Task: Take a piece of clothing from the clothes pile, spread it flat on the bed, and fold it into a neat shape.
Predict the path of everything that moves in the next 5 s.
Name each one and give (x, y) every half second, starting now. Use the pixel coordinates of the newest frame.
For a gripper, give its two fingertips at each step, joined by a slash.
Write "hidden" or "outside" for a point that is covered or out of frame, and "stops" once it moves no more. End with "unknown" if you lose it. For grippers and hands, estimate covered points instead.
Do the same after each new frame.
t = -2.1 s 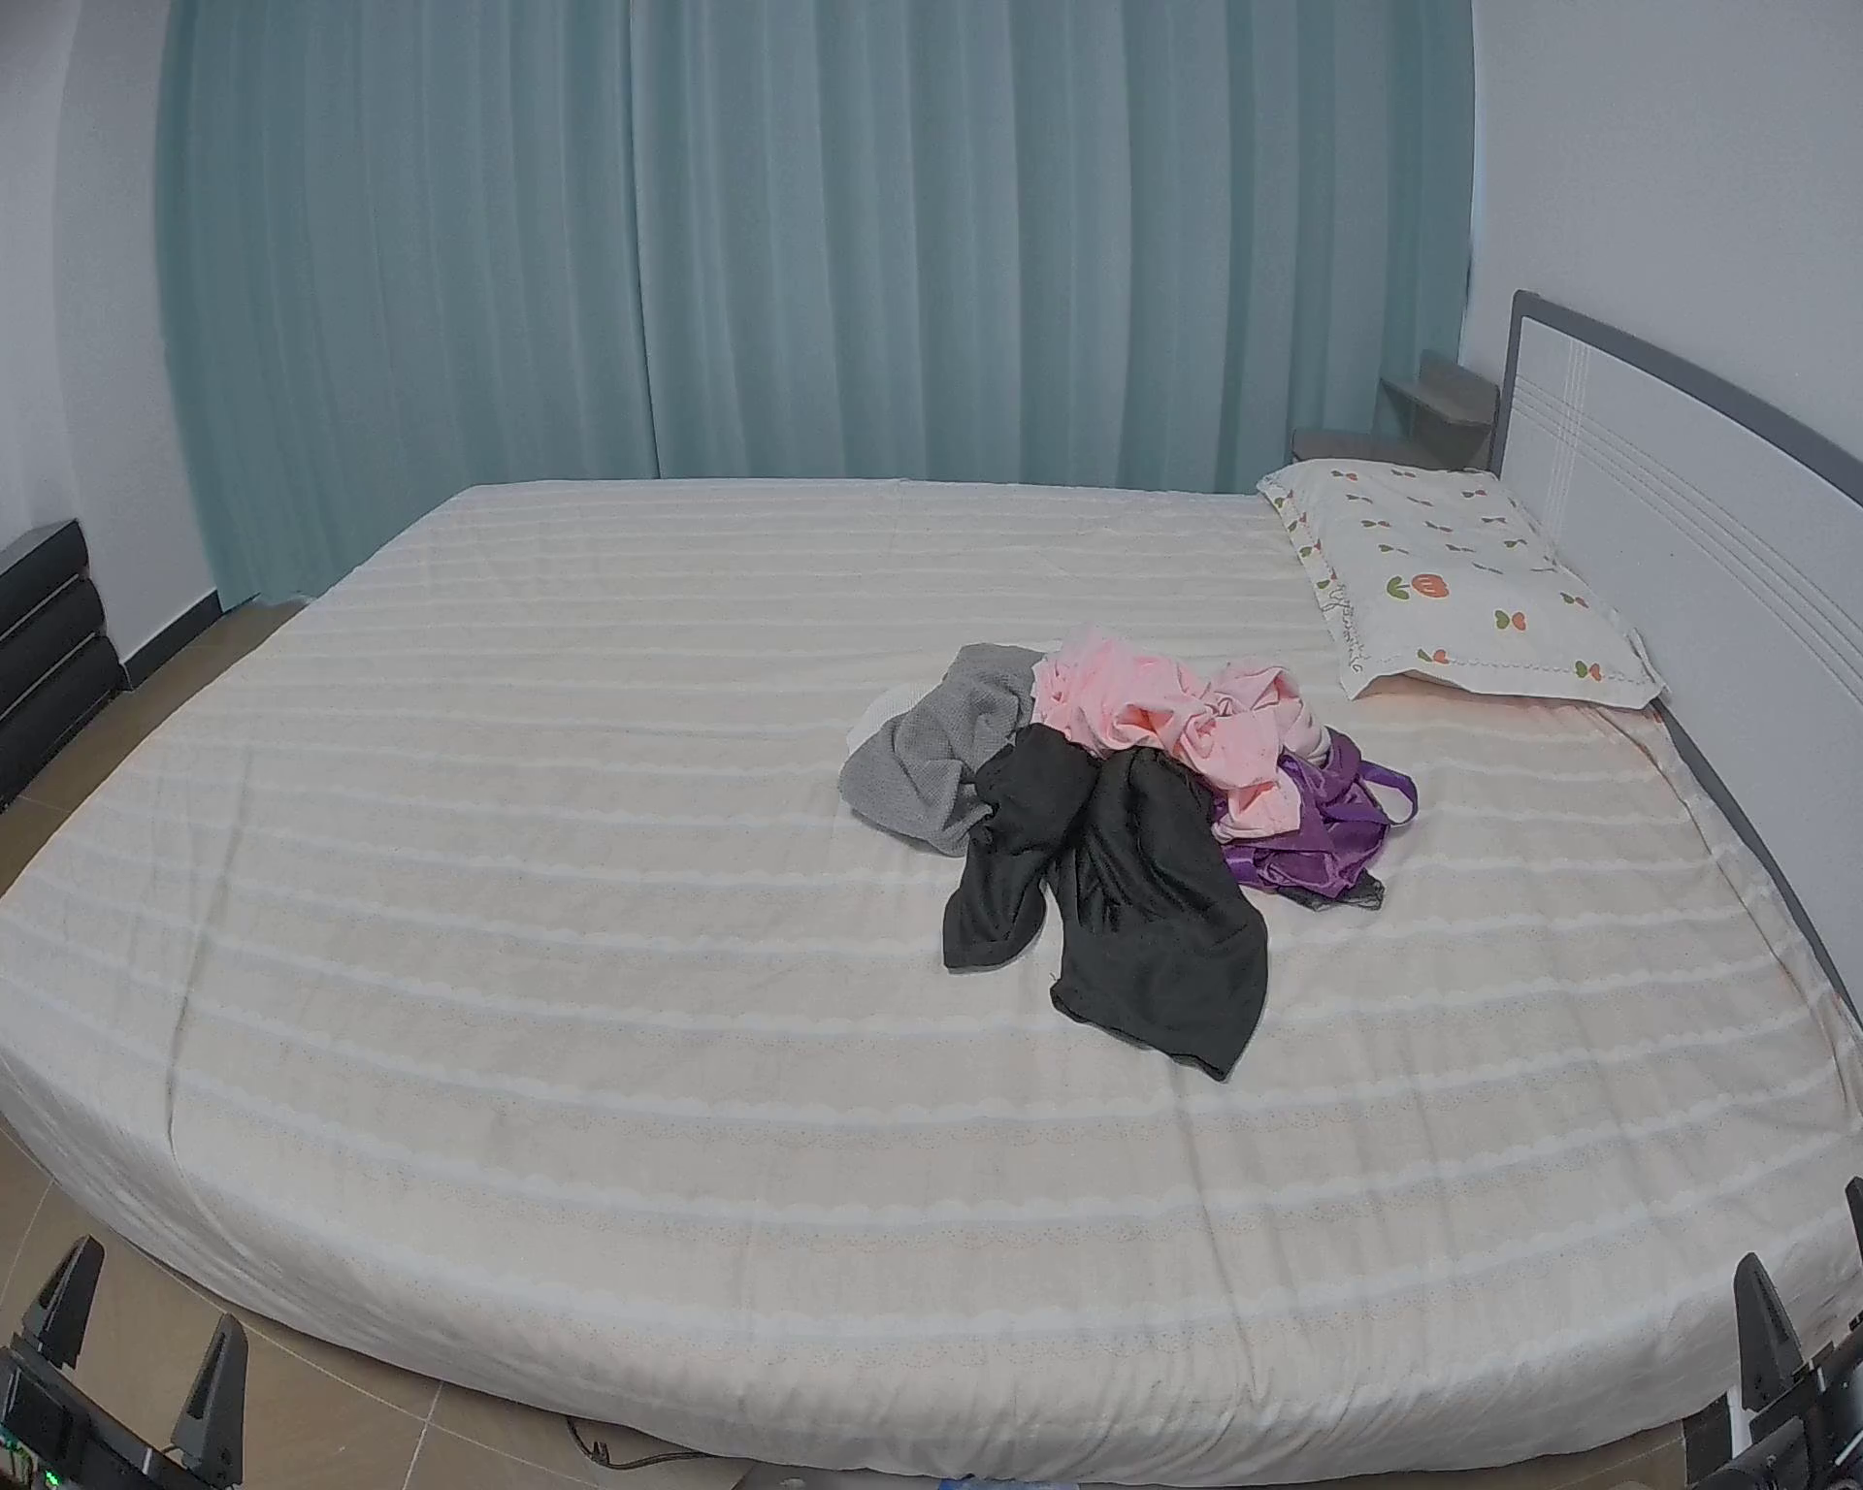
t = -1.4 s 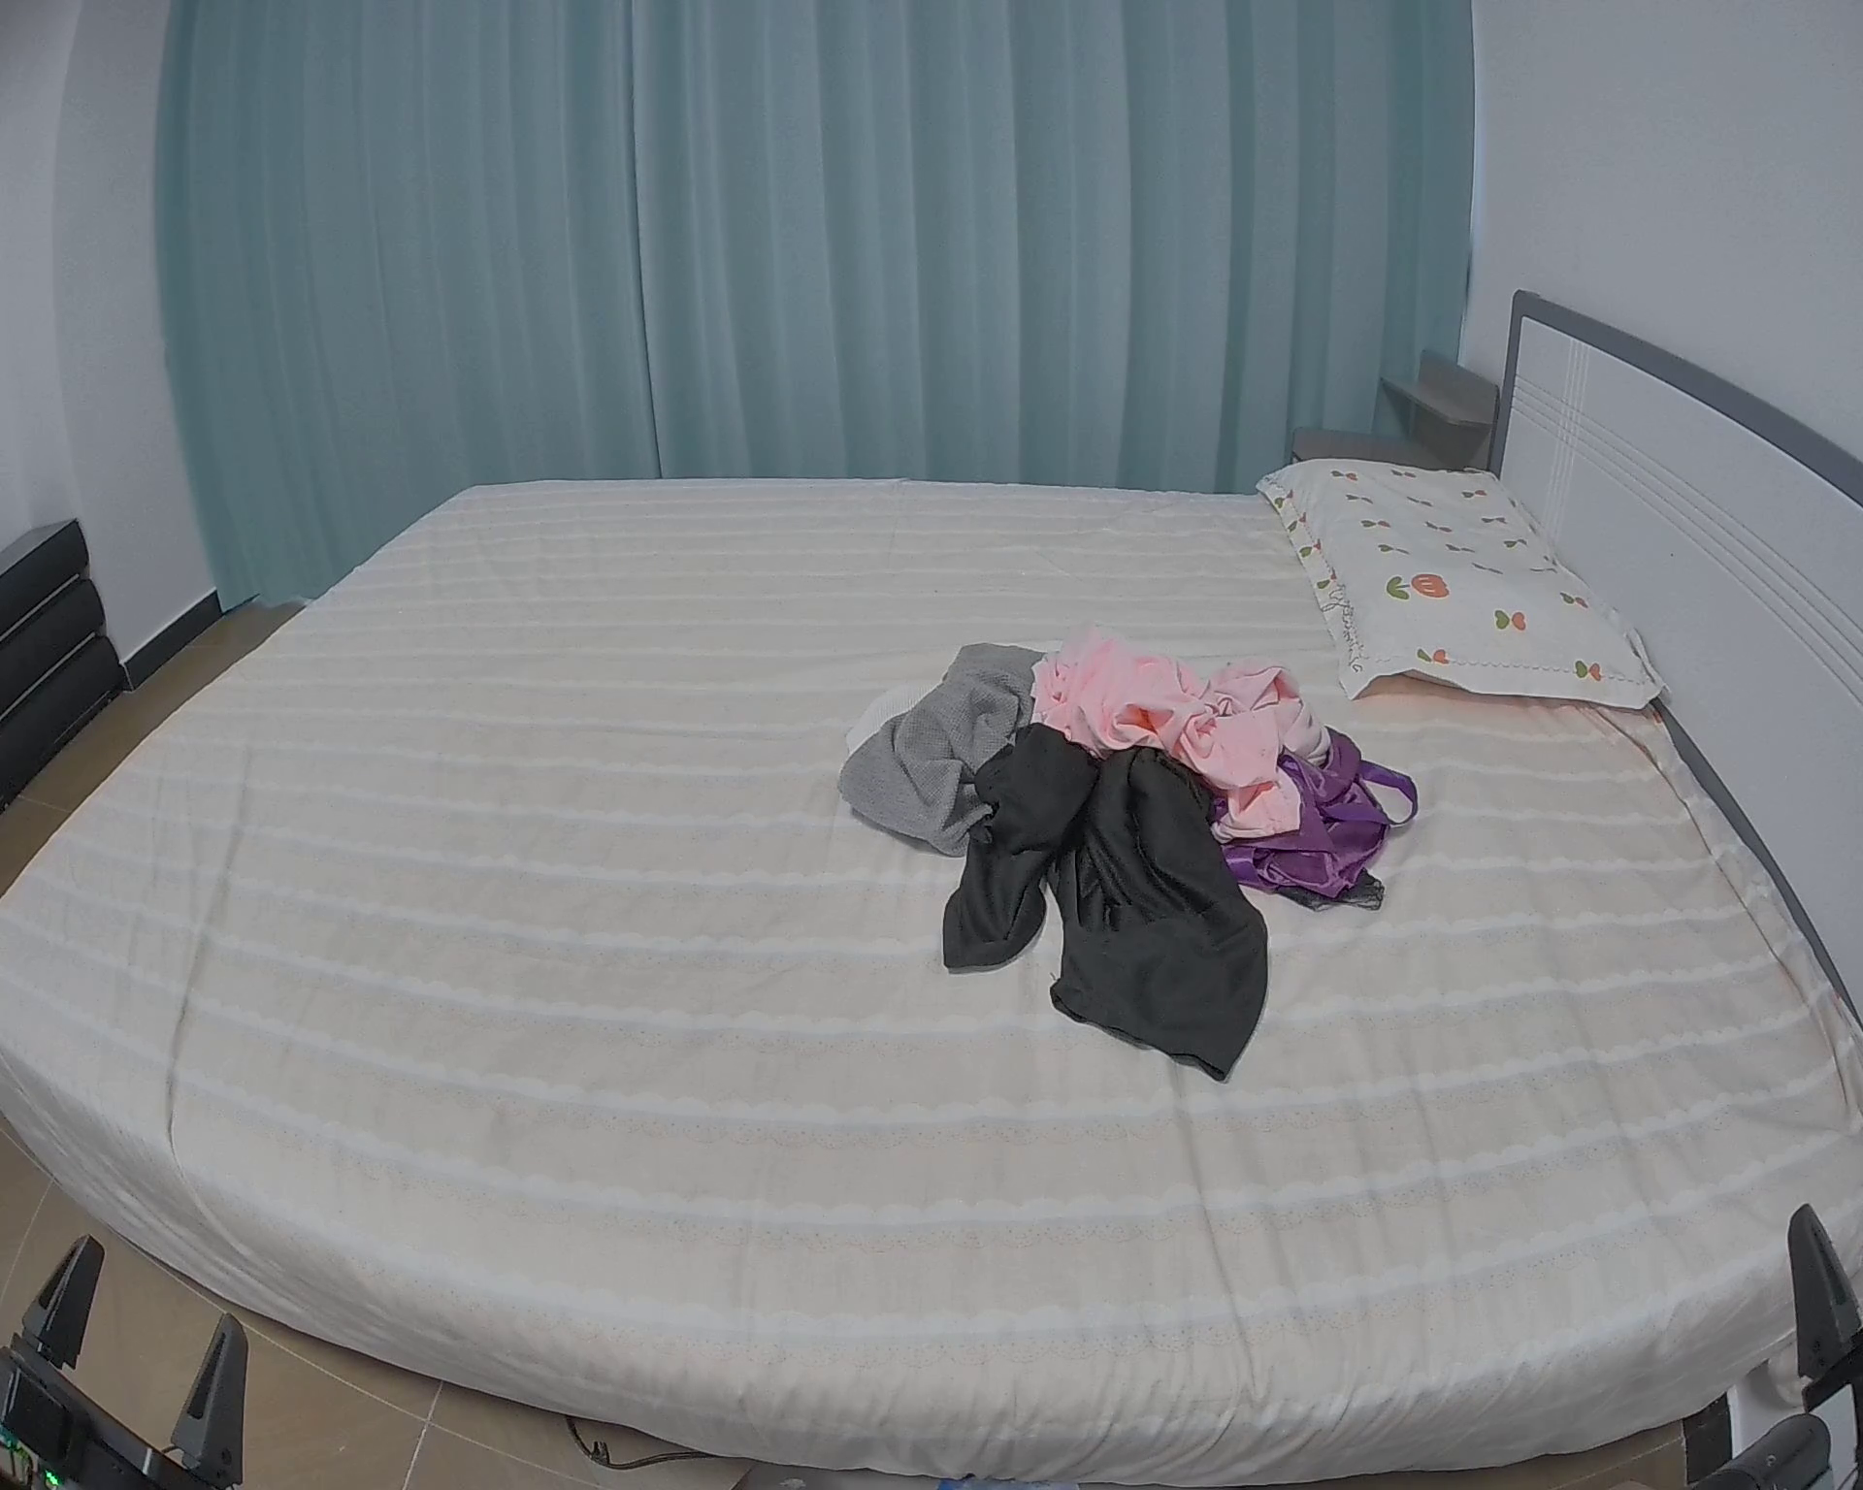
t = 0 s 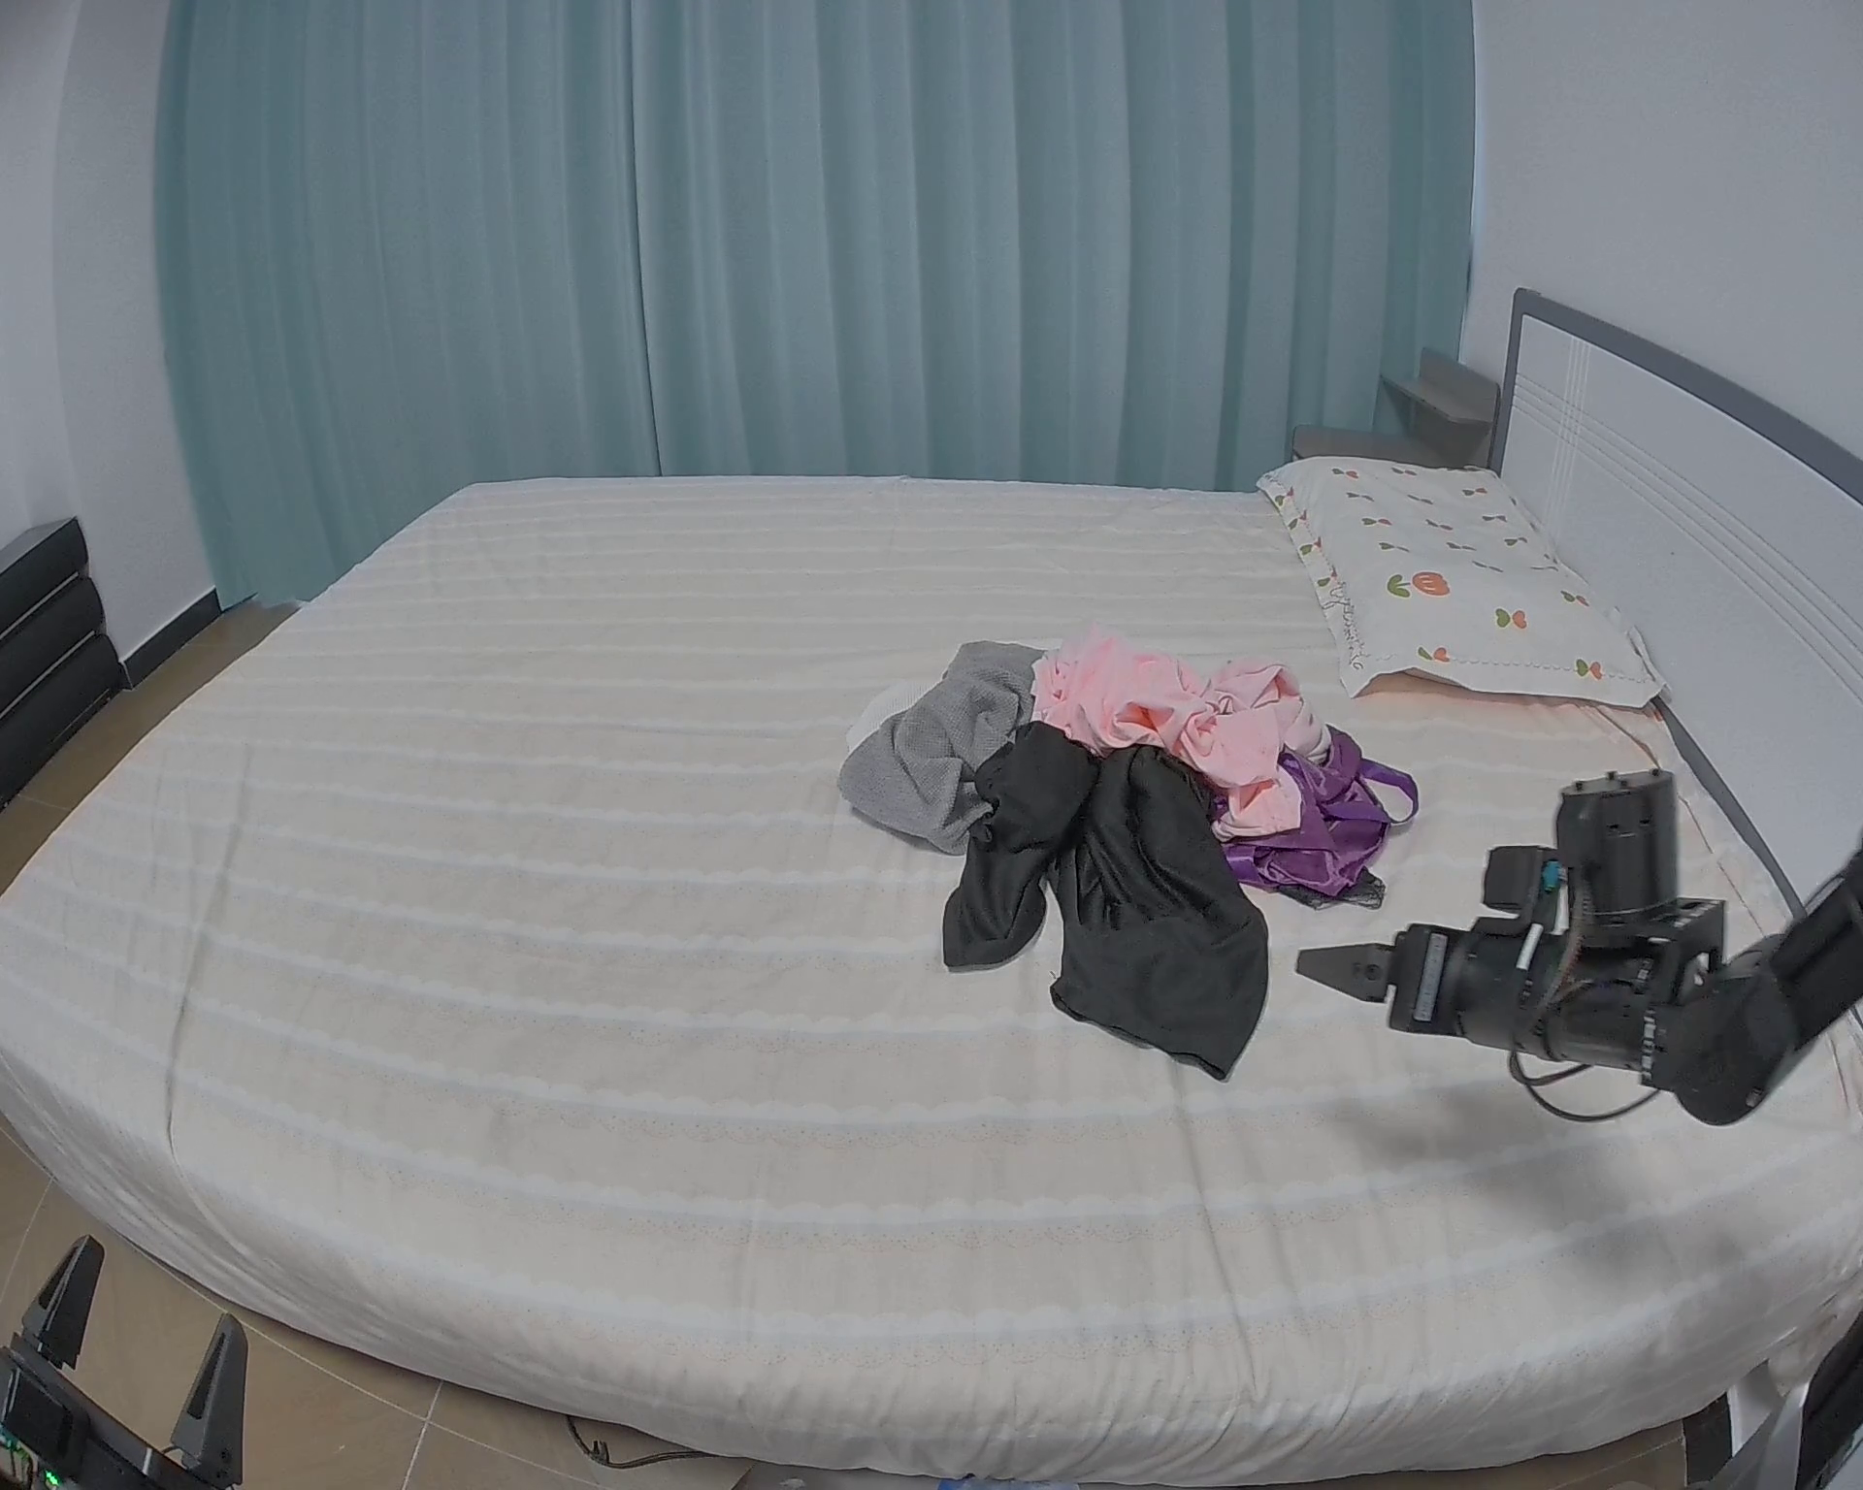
black T-shirt: (1115, 893) (1115, 893) (1115, 892) (1115, 891) (1107, 883) (1095, 920) (1150, 947) (1164, 953) (1168, 959) (1172, 952) (1183, 932)
robot's left gripper: (95, 1242)/(228, 1318) (96, 1242)/(228, 1318) (96, 1242)/(228, 1318) (96, 1242)/(228, 1318) (96, 1242)/(228, 1318) (96, 1242)/(228, 1318) (96, 1242)/(228, 1318) (95, 1240)/(229, 1318) (43, 1194)/(146, 1255) (127, 1128)/(227, 1190) (330, 1106)/(456, 1146)
robot's right gripper: (1304, 963)/(1414, 980) (1176, 958)/(1279, 996) (1139, 988)/(1243, 1027) (1179, 996)/(1186, 998) (1213, 962)/(1219, 967) (1199, 865)/(1205, 871) (1266, 785)/(1271, 792) (1275, 781)/(1280, 789) (1279, 799)/(1284, 806) (1286, 779)/(1291, 785) (1302, 711)/(1307, 718)

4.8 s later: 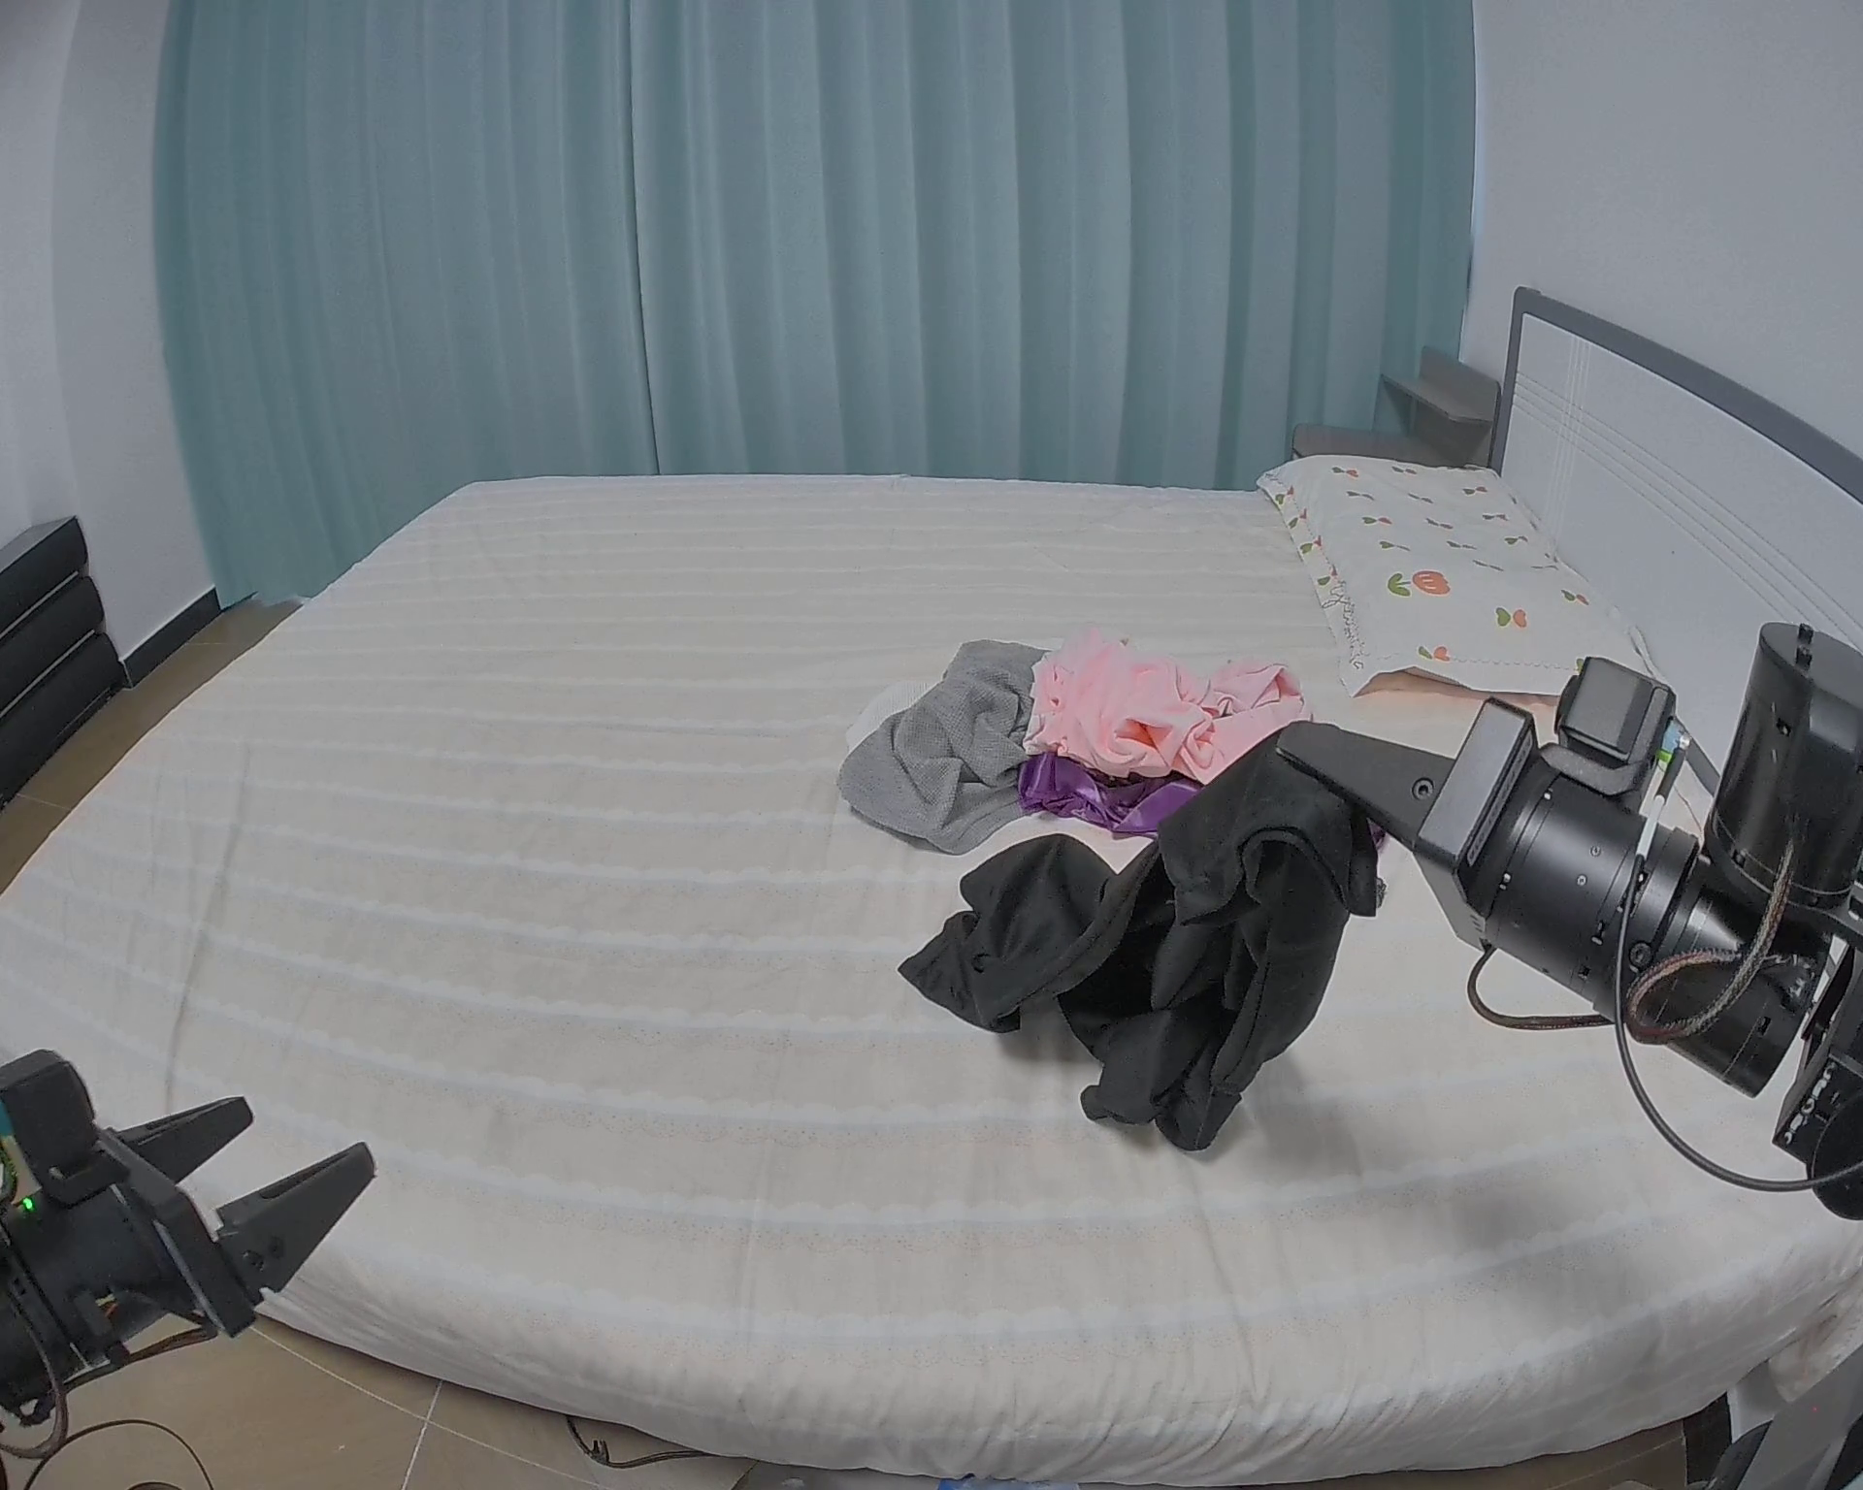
black T-shirt: (1176, 943) (1193, 917) (1208, 906) (1212, 902) (1209, 900) (1209, 899) (1209, 897) (1183, 884) (1119, 879) (1072, 971) (1063, 1033)
robot's left gripper: (242, 1107)/(358, 1153) (472, 1092)/(611, 1128) (719, 1085)/(872, 1106) (840, 1050)/(986, 1065) (906, 1020)/(1042, 1029) (900, 951)/(1027, 949) (930, 949)/(939, 949) (827, 862)/(836, 860) (654, 667)/(663, 660) (690, 876)/(699, 869) (693, 964)/(702, 959)
robot's right gripper: (1293, 741)/(1298, 748) (1320, 674)/(1325, 682) (1349, 644)/(1352, 652) (1349, 652)/(1353, 659) (1344, 637)/(1348, 645) (1346, 630)/(1350, 638) (1376, 617)/(1379, 625) (1384, 631)/(1389, 638) (1437, 462)/(1441, 470) (1341, 766)/(1346, 772) (1339, 900)/(1344, 906)

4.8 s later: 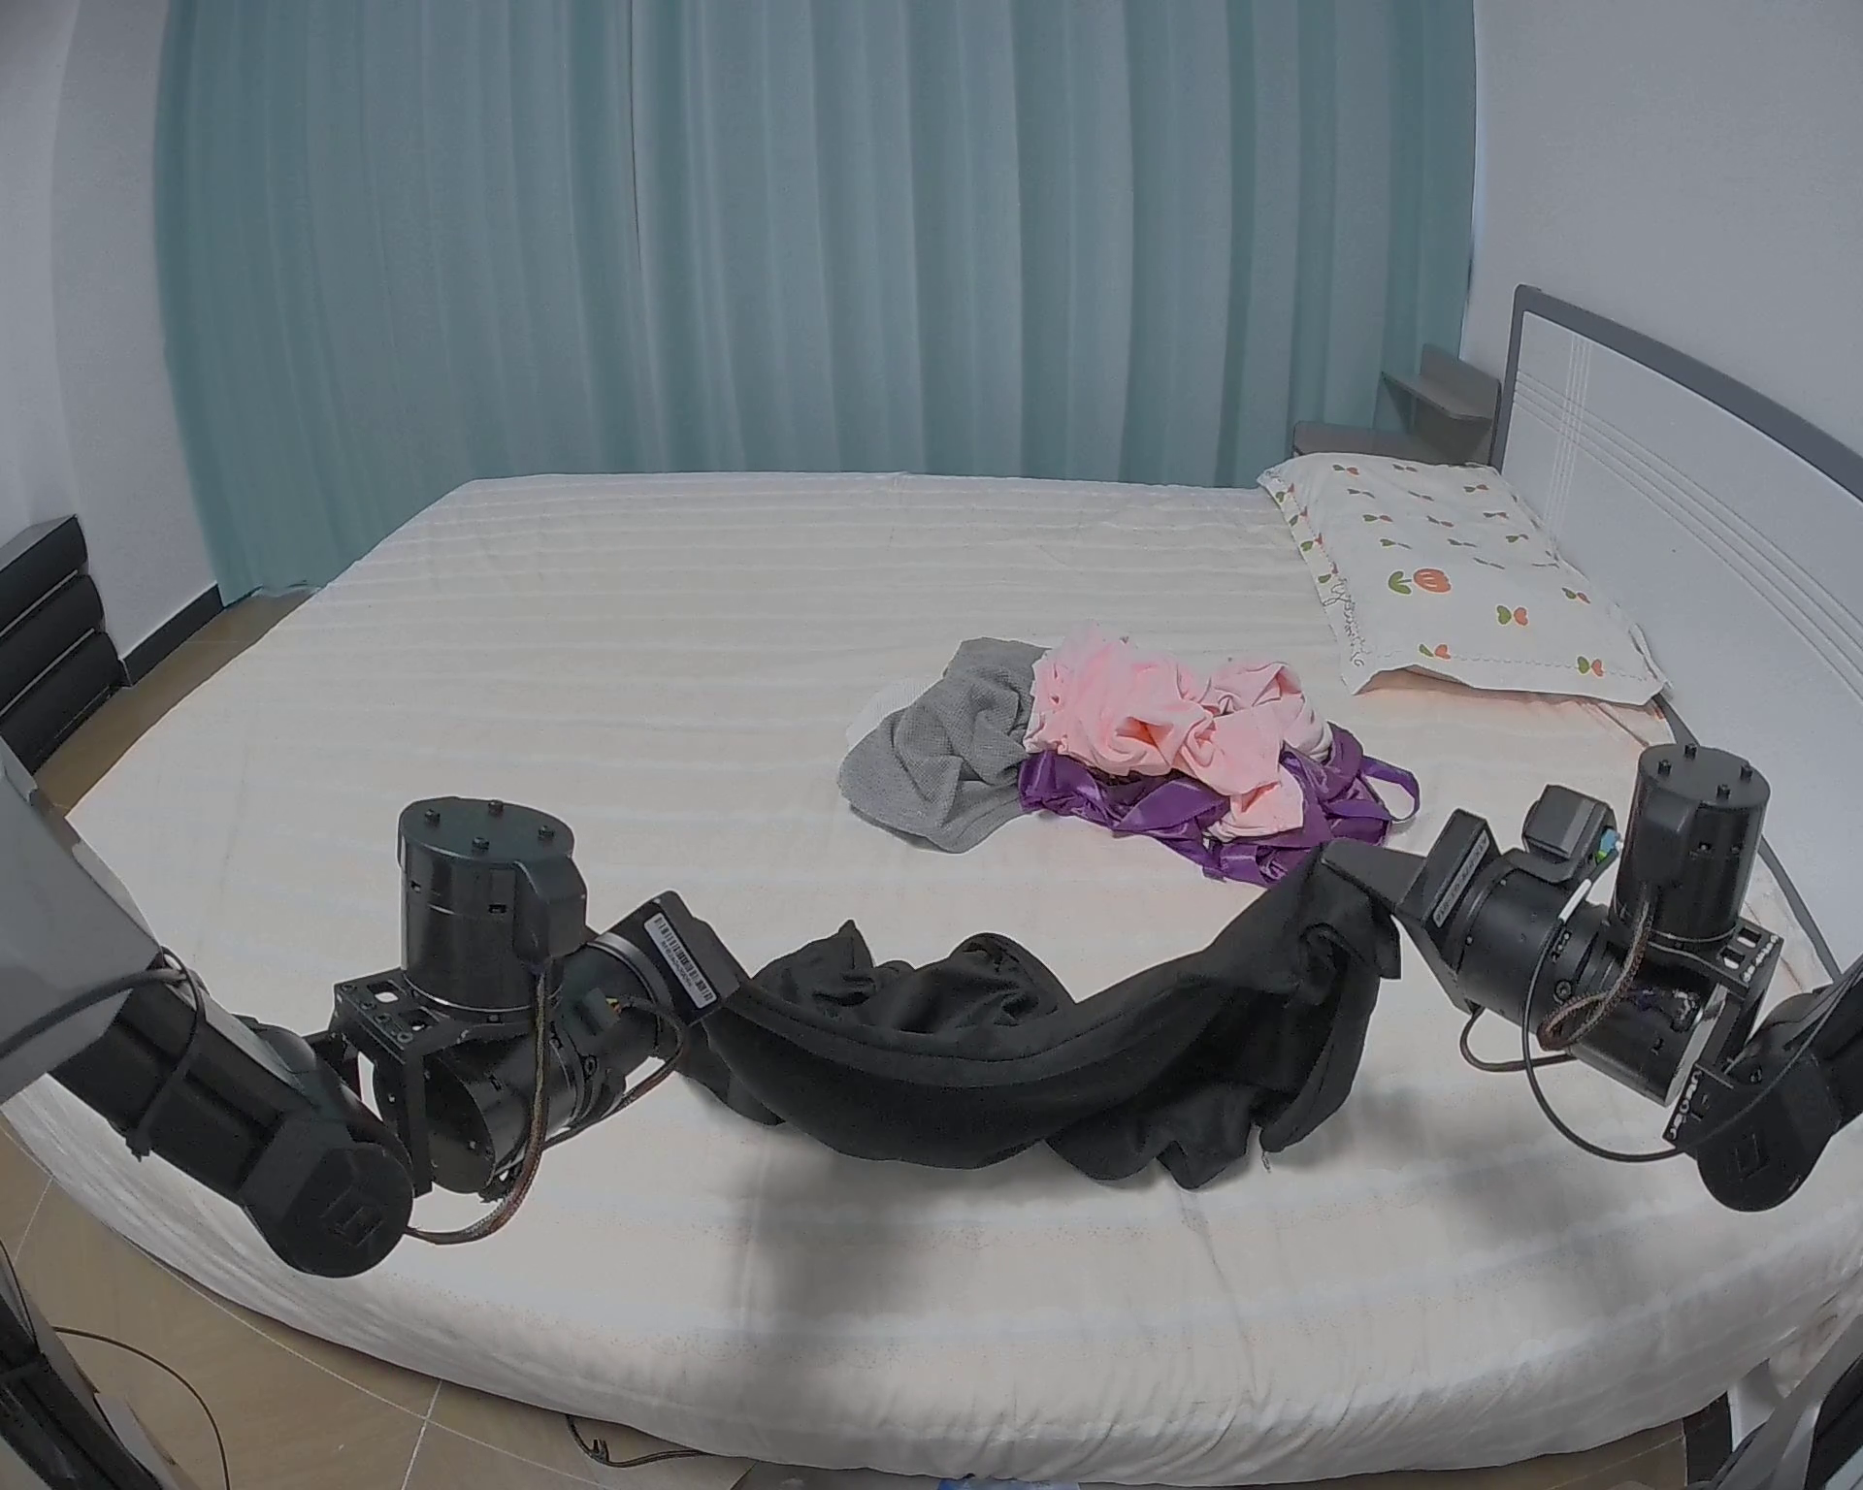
black T-shirt: (1068, 1042) (1056, 1023) (1053, 1007) (1068, 1000) (1087, 996) (1120, 1007) (1150, 1021) (1154, 1029) (1159, 1050) (1150, 1024) (1124, 952)
robot's left gripper: (695, 942)/(704, 936) (693, 983)/(702, 978) (694, 975)/(704, 969) (694, 960)/(702, 954) (688, 947)/(697, 941) (685, 939)/(694, 932) (682, 935)/(691, 928) (673, 927)/(682, 920) (678, 933)/(687, 927) (664, 941)/(673, 935) (575, 762)/(585, 754)
robot's right gripper: (1334, 859)/(1339, 865) (1347, 913)/(1352, 919) (1347, 914)/(1352, 920) (1354, 873)/(1358, 879) (1364, 861)/(1367, 867) (1371, 850)/(1374, 856) (1376, 842)/(1379, 848) (1384, 825)/(1387, 832) (1417, 875)/(1420, 881) (1501, 848)/(1503, 853) (1652, 551)/(1652, 560)

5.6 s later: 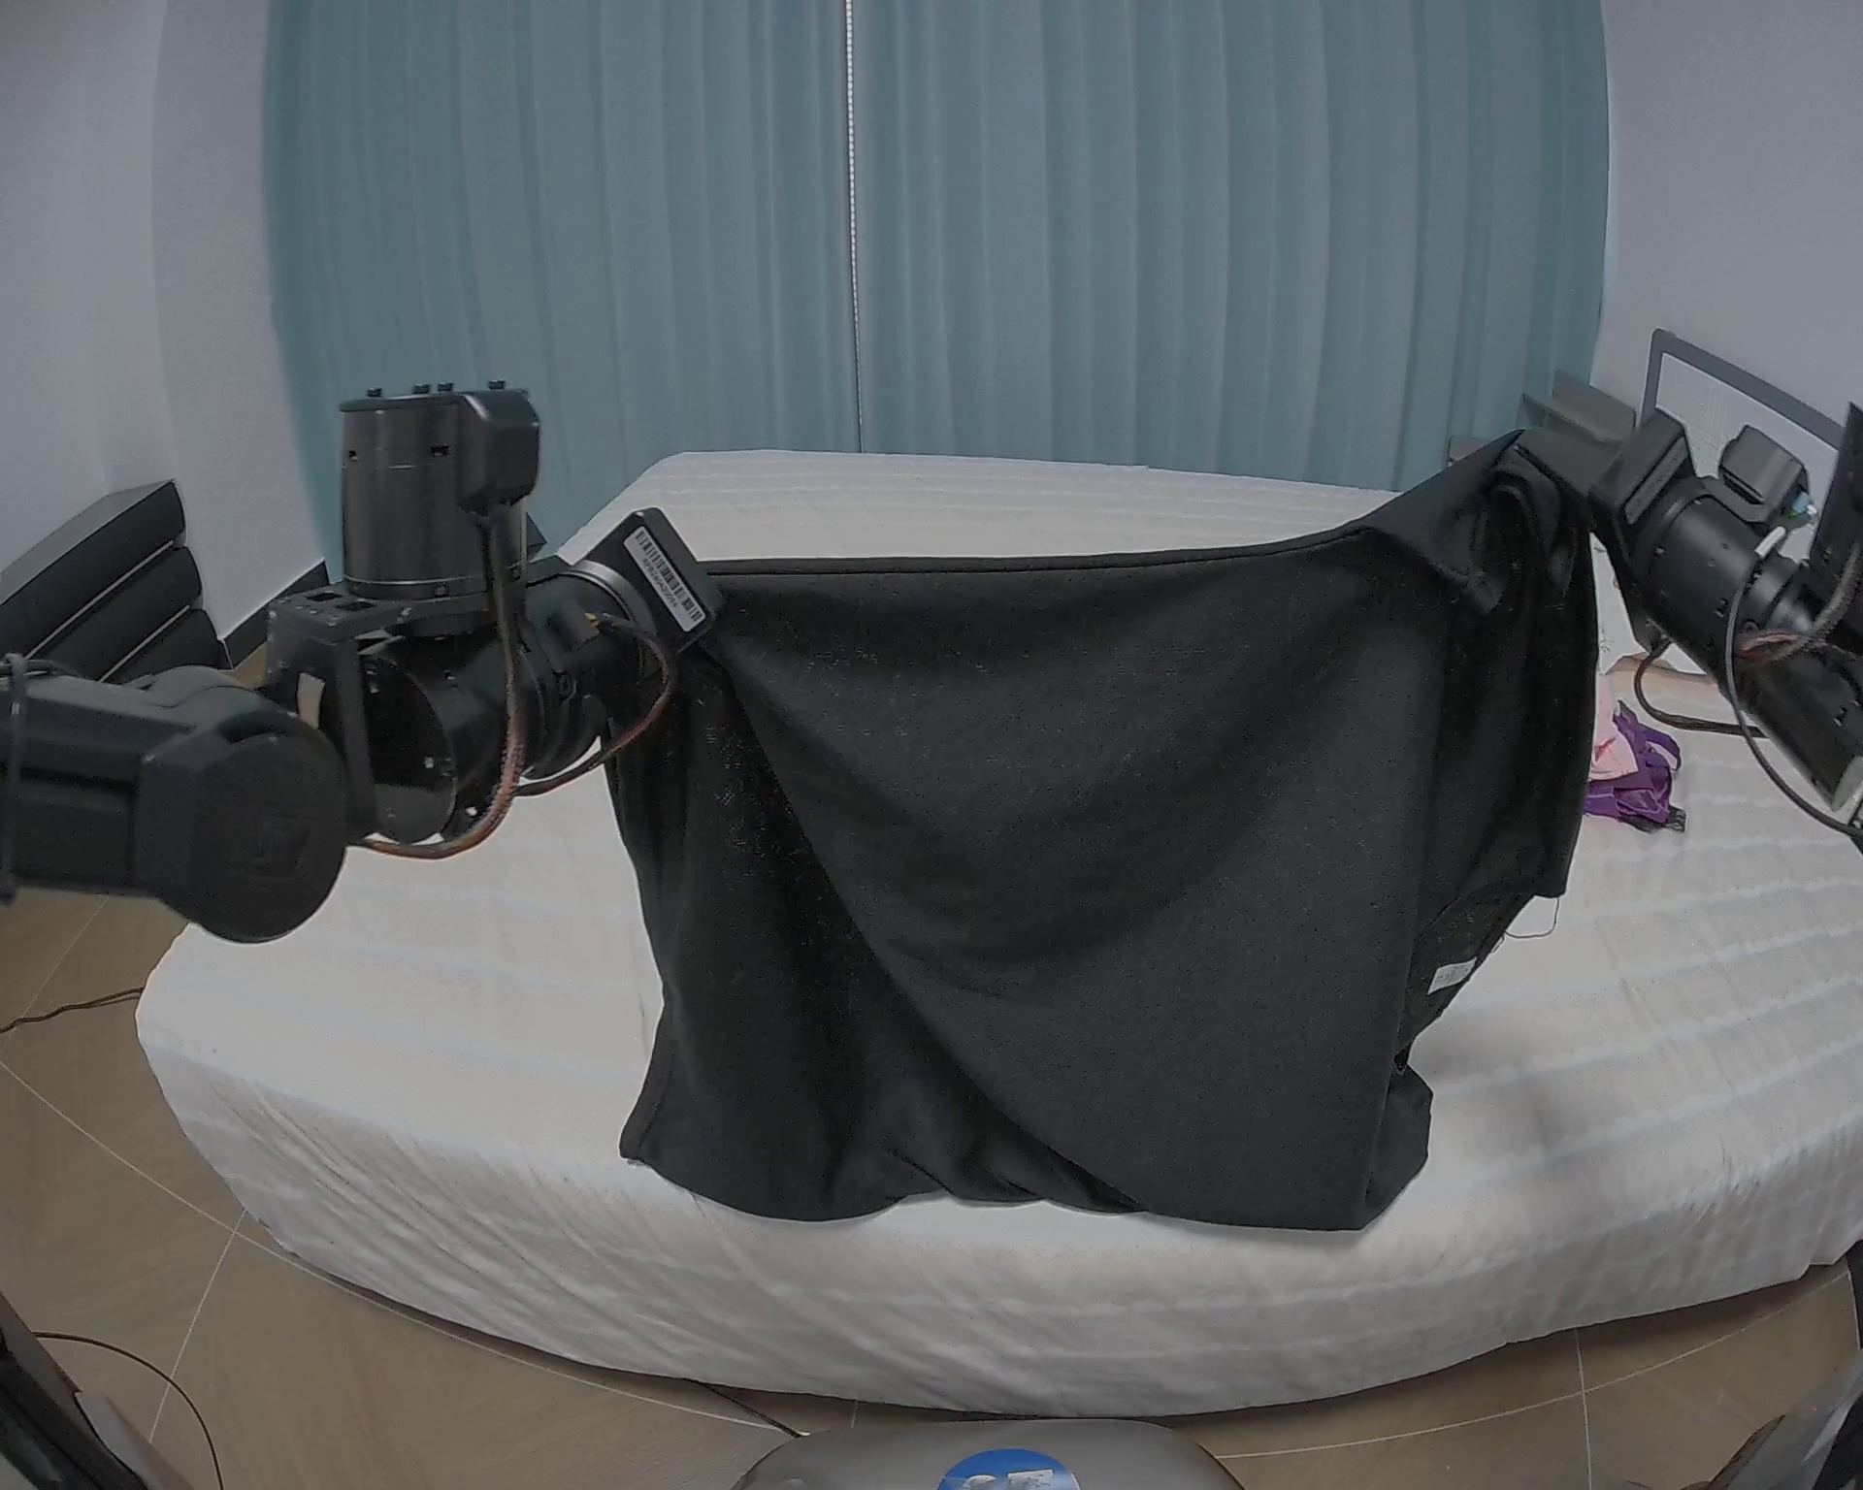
black T-shirt: (1092, 861) (1081, 955) (1070, 1049) (1060, 1076) (1053, 1088) (1051, 1097) (1051, 1097) (1051, 1097) (1051, 1097) (1049, 1055) (1036, 1040)
robot's left gripper: (669, 601)/(679, 593) (721, 684)/(730, 677) (767, 807)/(775, 802) (736, 865)/(836, 798) (680, 883)/(774, 816) (678, 878)/(768, 801) (649, 943)/(742, 862) (599, 1089)/(701, 1001) (584, 1146)/(683, 1048) (586, 1153)/(685, 1054) (597, 1137)/(689, 1030)
robot's right gripper: (1526, 450)/(1530, 458) (1402, 561)/(1407, 567) (1344, 696)/(1349, 701) (1289, 723)/(1362, 794) (1324, 758)/(1392, 833) (1327, 737)/(1383, 821) (1351, 793)/(1408, 880) (1400, 956)/(1465, 1034) (1410, 1057)/(1479, 1125) (1411, 1064)/(1479, 1131) (1401, 1069)/(1470, 1135)

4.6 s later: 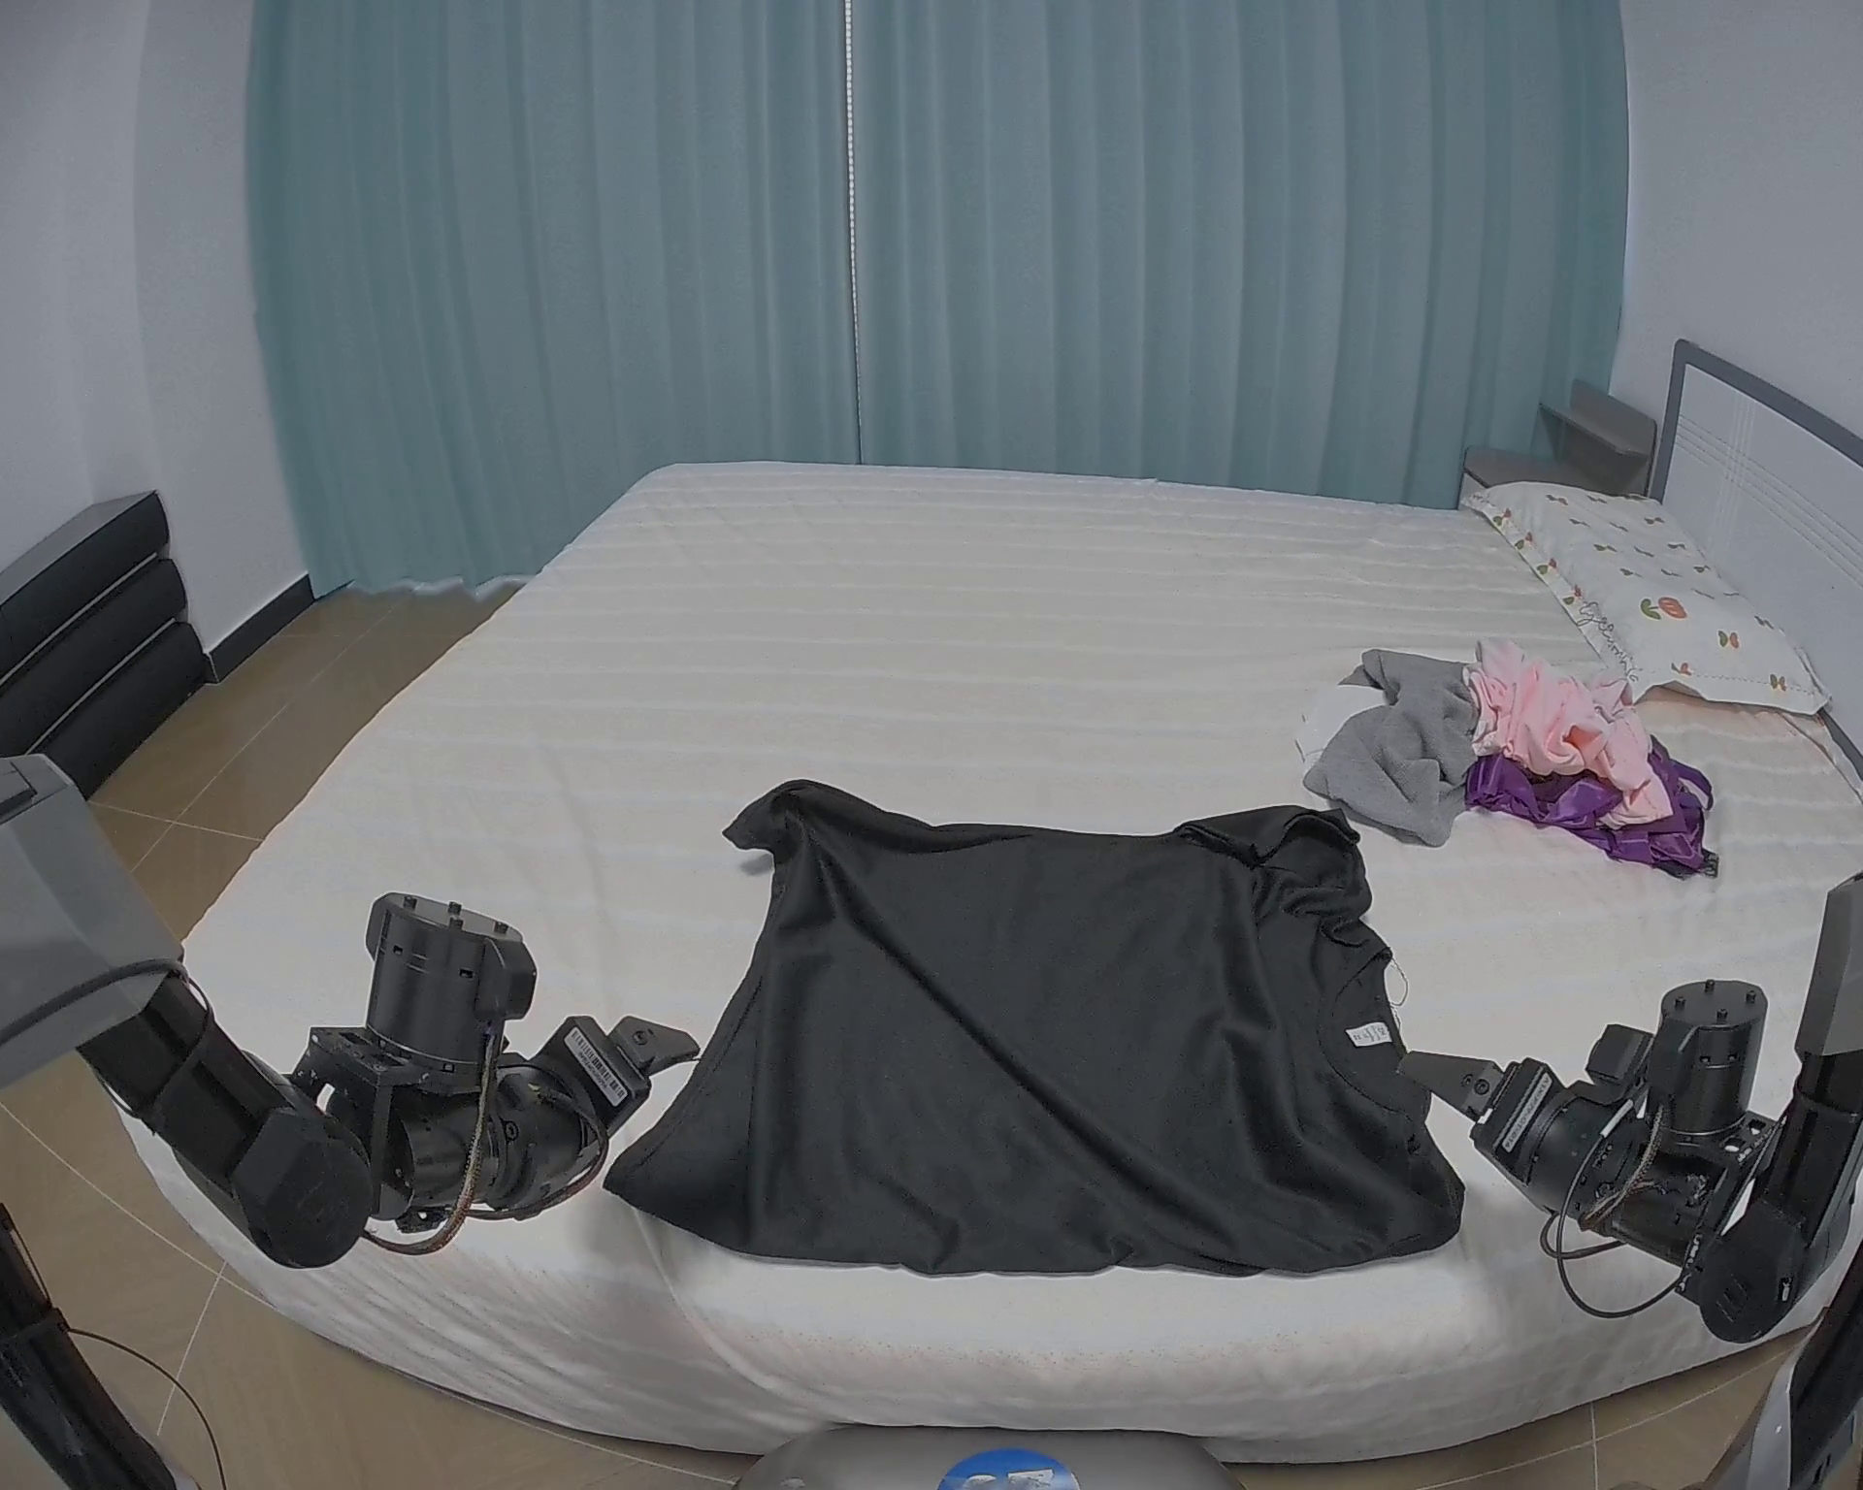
black T-shirt: (1048, 1045) (1033, 1039) (969, 1045) (969, 1036) (972, 995) stops
robot's left gripper: (590, 1148)/(686, 1046) (598, 1138)/(691, 1031) (586, 1135)/(679, 1030) (583, 1136)/(677, 1032) (555, 1144)/(644, 1044) (530, 1136)/(612, 1042) (541, 1110)/(547, 1105) (475, 1126)/(482, 1122) stops
robot's right gripper: (1408, 1065)/(1477, 1132) (1401, 1070)/(1470, 1135) (1399, 1075)/(1468, 1140) (1398, 1076)/(1468, 1141) (1399, 1075)/(1466, 1144) (1396, 1080)/(1464, 1148) (1395, 1082)/(1463, 1150) (1394, 1083)/(1462, 1152) (1382, 1099)/(1452, 1165) (1307, 1117)/(1364, 1154) (1305, 1072)/(1309, 1075)

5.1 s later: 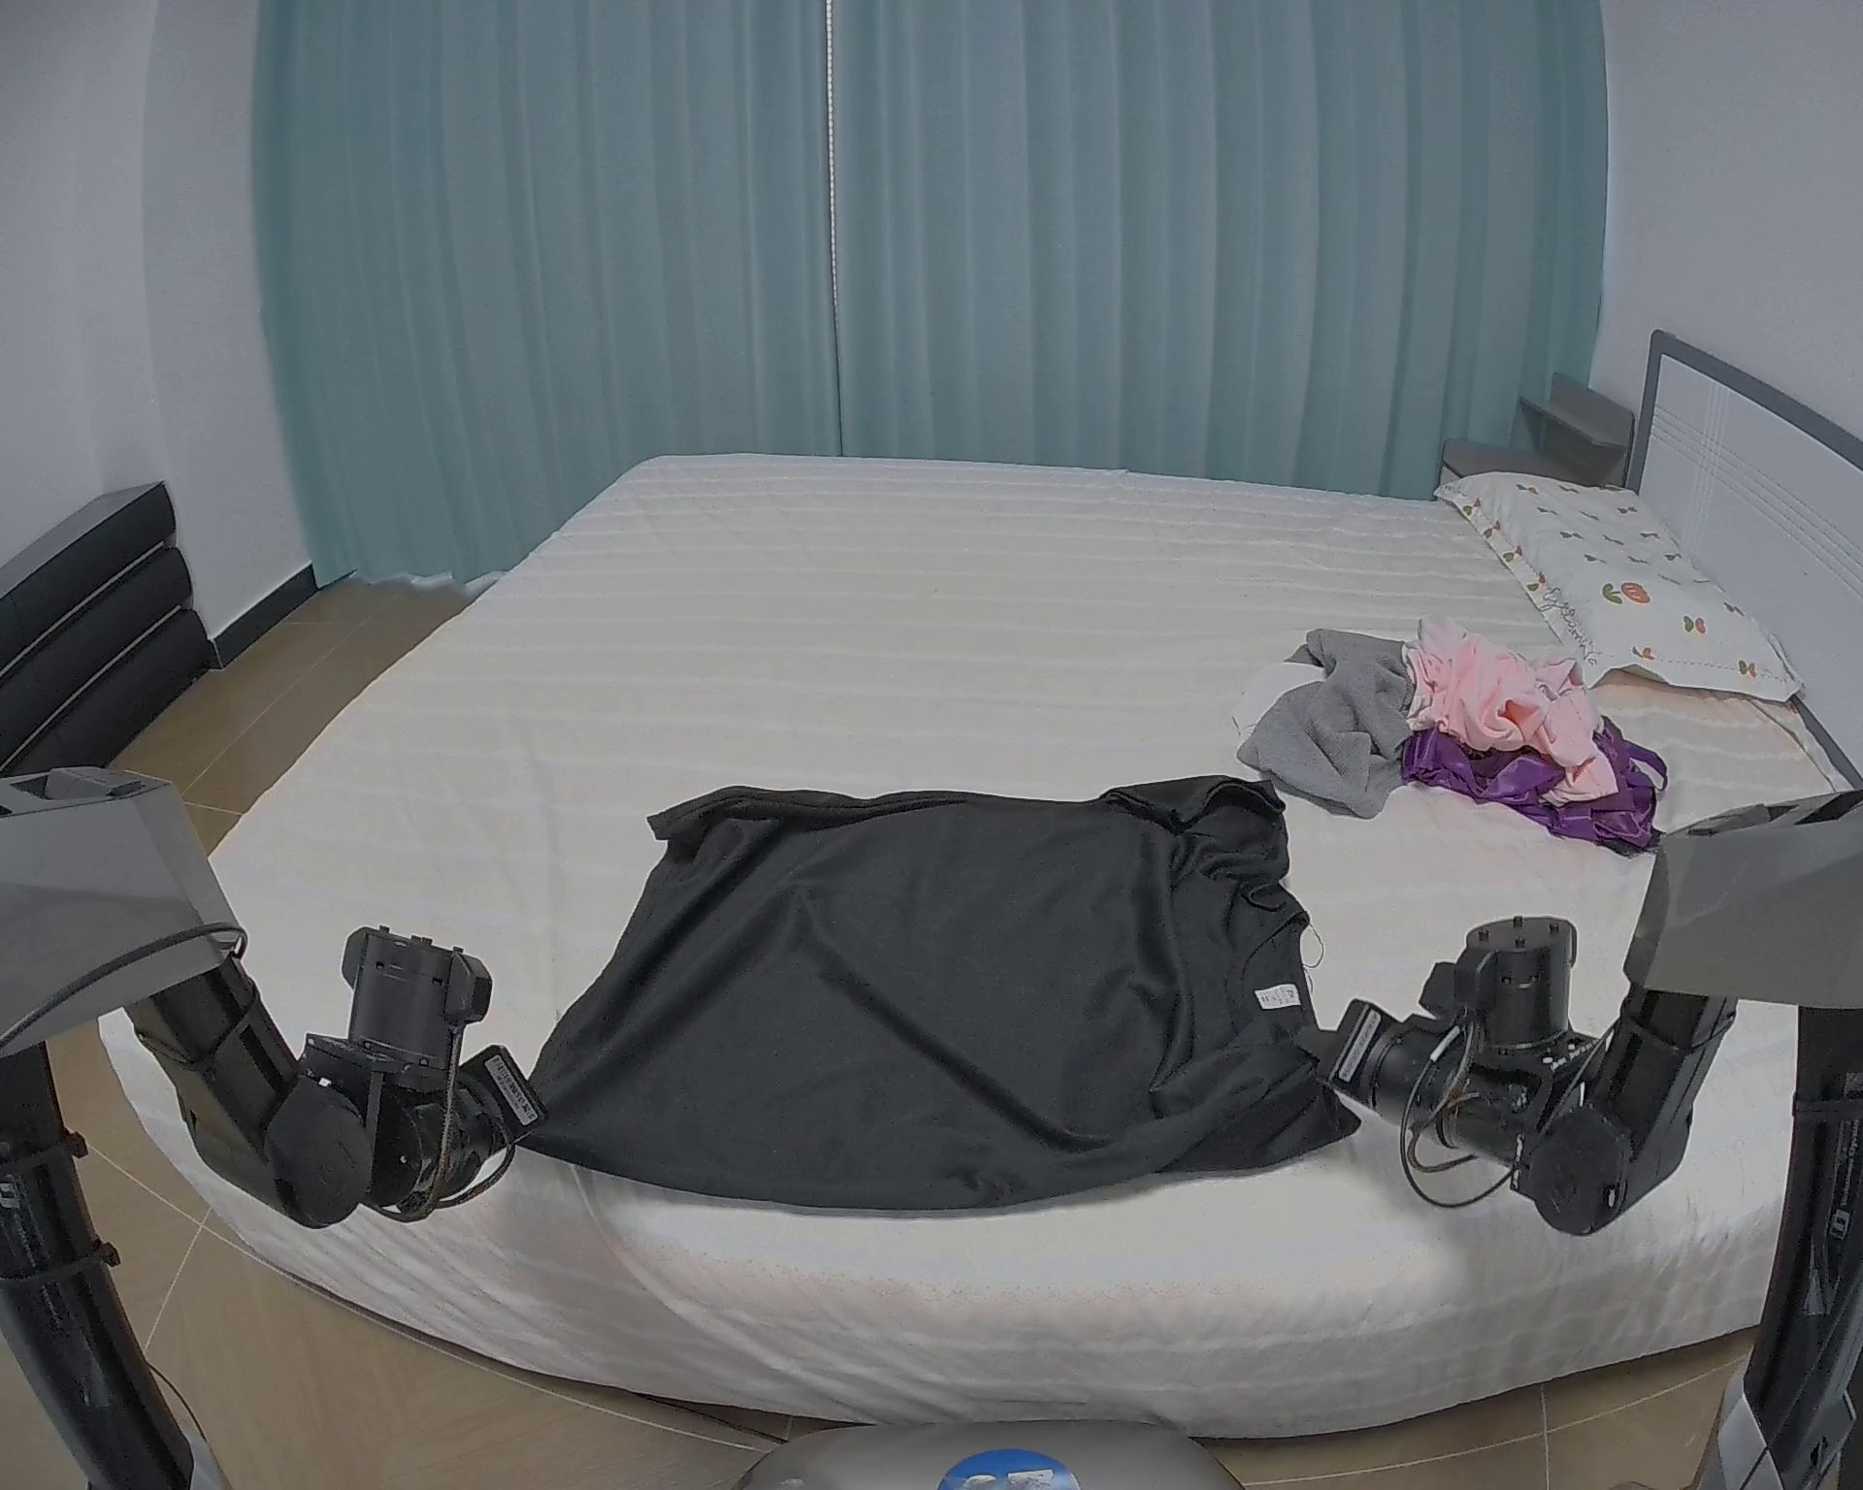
black T-shirt: (958, 998) (952, 980) (946, 961) (940, 943) (940, 943) (940, 943) (946, 945) (971, 965) (990, 1010) (990, 1024) (990, 1033)
robot's right gripper: (1307, 1039)/(1312, 1042) (1294, 868)/(1298, 872) (1253, 838)/(1324, 903) (1282, 959)/(1359, 1030) (1256, 1025)/(1338, 1094) (1243, 1008)/(1324, 1077) (1267, 1035)/(1275, 1041) (1341, 1066)/(1346, 1070) (1408, 1221)/(1413, 1225) (1366, 1178)/(1456, 1234) (1319, 1134)/(1413, 1174)

